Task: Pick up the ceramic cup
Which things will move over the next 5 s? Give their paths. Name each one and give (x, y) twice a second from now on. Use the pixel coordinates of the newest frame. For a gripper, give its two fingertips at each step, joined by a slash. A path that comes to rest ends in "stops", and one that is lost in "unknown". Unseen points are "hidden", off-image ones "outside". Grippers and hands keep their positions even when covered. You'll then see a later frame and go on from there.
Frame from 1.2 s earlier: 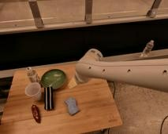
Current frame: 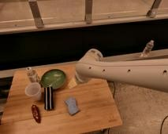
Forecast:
robot's right gripper: (71, 88)/(87, 79) (71, 88)/(87, 79) (71, 88)/(87, 79) (61, 90)/(77, 78) (51, 90)/(66, 77) (50, 90)/(66, 77) (40, 90)/(54, 75) (31, 89)/(44, 74) (32, 91)/(44, 77) (33, 92)/(42, 81) (37, 88)/(39, 86)

